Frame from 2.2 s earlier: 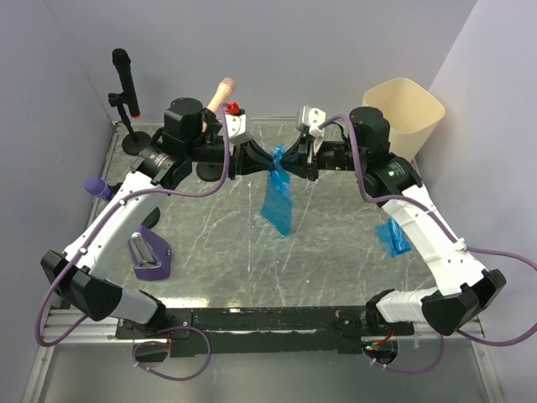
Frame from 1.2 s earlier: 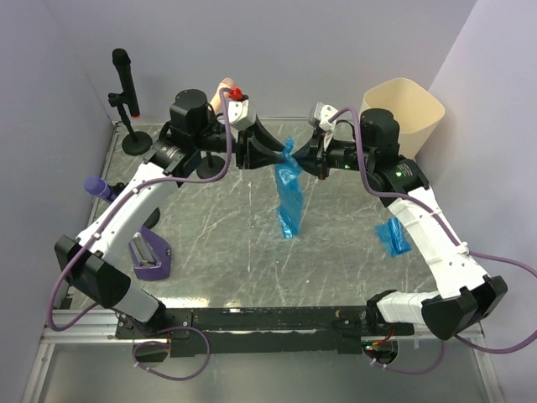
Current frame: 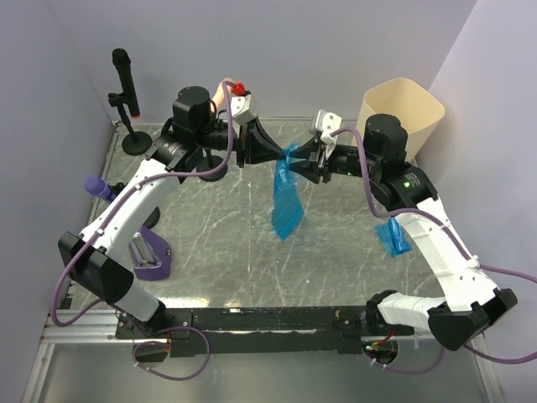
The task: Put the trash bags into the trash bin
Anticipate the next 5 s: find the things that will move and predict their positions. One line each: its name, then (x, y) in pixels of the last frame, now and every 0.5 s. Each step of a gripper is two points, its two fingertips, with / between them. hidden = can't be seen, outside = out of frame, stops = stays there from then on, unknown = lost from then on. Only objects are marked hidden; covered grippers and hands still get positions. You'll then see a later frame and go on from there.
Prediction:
unrolled blue trash bag: (287, 196) (279, 194) (272, 194) (277, 198) (281, 200) (283, 200) (284, 198) (282, 190) (284, 203) (296, 224) (296, 224)
robot's left gripper: (286, 155)/(286, 156) (284, 155)/(284, 155) (274, 151)/(274, 151) (277, 155)/(277, 156) (276, 153)/(276, 153) (274, 155)/(274, 155) (277, 151)/(276, 156) (280, 155)/(280, 155) (279, 153)/(279, 153) (275, 153)/(276, 159) (233, 191)/(246, 196)
robot's right gripper: (285, 165)/(288, 155) (281, 159)/(281, 159) (290, 165)/(291, 162) (275, 164)/(279, 153) (274, 156)/(274, 155) (284, 156)/(284, 156) (281, 154)/(281, 154) (277, 151)/(277, 151) (284, 162)/(285, 160) (285, 169)/(289, 161) (292, 249)/(288, 234)

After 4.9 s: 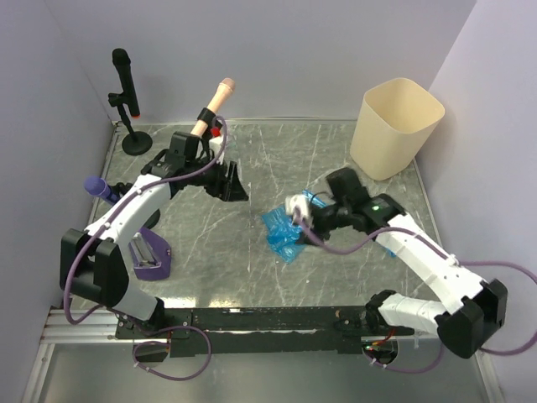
unrolled blue trash bag: (296, 224) (296, 225) (296, 226) (295, 227) (294, 227) (289, 214) (284, 200) (281, 192) stops
robot's left gripper: (236, 191)/(248, 198) (226, 184)/(240, 190) (219, 182)/(234, 187) (218, 181)/(233, 186) (219, 181)/(233, 186) (231, 165)/(235, 173) (262, 151)/(266, 169) (273, 150)/(275, 161) (273, 157)/(273, 157) stops
robot's right gripper: (294, 242)/(293, 225) (289, 250)/(285, 241) (280, 248)/(274, 239) (282, 250)/(277, 242) (279, 244)/(279, 244) (279, 158)/(279, 158) (272, 151)/(272, 151) (271, 154)/(271, 154) (275, 153)/(275, 153) stops

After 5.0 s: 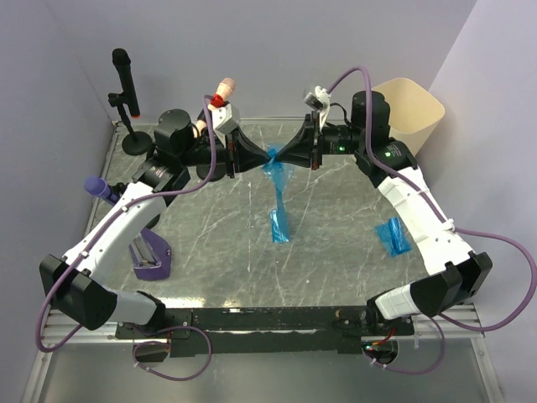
robot's left gripper: (272, 158)/(272, 158) (269, 157)/(269, 157) (273, 158)/(273, 158) (272, 159)/(272, 159) (269, 155)/(269, 157) (280, 156)/(280, 157) (272, 147)/(272, 147) (273, 160)/(273, 160) (282, 153)/(282, 154) stops
robot's right gripper: (275, 156)/(275, 156) (280, 155)/(282, 150) (269, 156)/(270, 150) (271, 152)/(271, 152) (286, 154)/(286, 154) (277, 153)/(277, 153) (280, 165)/(280, 165) (280, 156)/(280, 156) (272, 147)/(272, 147) (285, 145)/(289, 135) (286, 164)/(289, 153)

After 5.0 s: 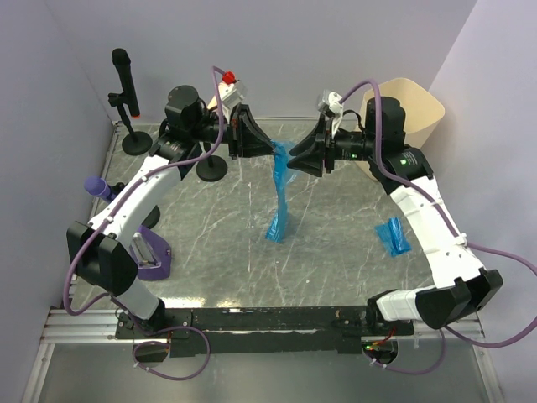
robot's right gripper: (286, 164)/(289, 153) (280, 165)/(282, 154) (281, 161)/(283, 153) (277, 156)/(277, 156) (287, 159)/(290, 149) (272, 160)/(275, 148) (273, 151)/(273, 151) (285, 152)/(285, 152) (282, 169)/(283, 157) (272, 162)/(274, 150) (272, 158)/(275, 141)

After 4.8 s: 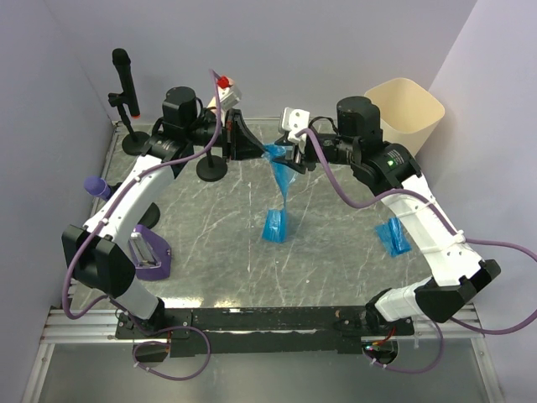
unrolled blue trash bag: (280, 186) (280, 187) (280, 187) (283, 181) (288, 184) (294, 180) (302, 174) (296, 180) (290, 184) stops
robot's right gripper: (271, 159)/(274, 144) (273, 154)/(275, 143) (282, 158)/(282, 158) (306, 167)/(306, 167) (328, 172)/(328, 172) (338, 154)/(338, 154) (356, 144)/(356, 144) (352, 169)/(358, 163) (305, 158)/(319, 141) (290, 145)/(302, 130) (274, 152)/(283, 138)

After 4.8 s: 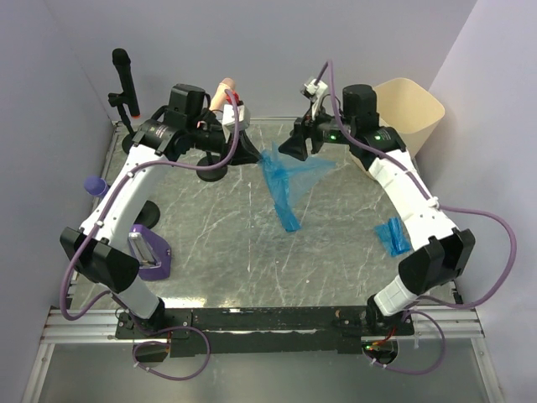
unrolled blue trash bag: (290, 181) (287, 183) (285, 183) (299, 177) (305, 177) (302, 173) (297, 168) (278, 167) (258, 150) (254, 130) (260, 134)
robot's left gripper: (264, 161)/(264, 161) (264, 160)/(264, 160) (257, 157)/(257, 157) (250, 155)/(254, 172) (280, 136)/(291, 163) (284, 131)/(294, 141) (274, 128)/(274, 128) (254, 118)/(254, 118) (247, 109)/(247, 109) (246, 83)/(246, 83) (258, 89)/(258, 89)
robot's right gripper: (279, 148)/(290, 134) (272, 156)/(280, 144) (276, 171)/(277, 169) (323, 149)/(323, 149) (325, 141)/(325, 141) (322, 139)/(322, 139) (334, 154)/(339, 152) (337, 163)/(349, 156) (309, 166)/(323, 164) (295, 131)/(306, 142) (281, 131)/(290, 143)

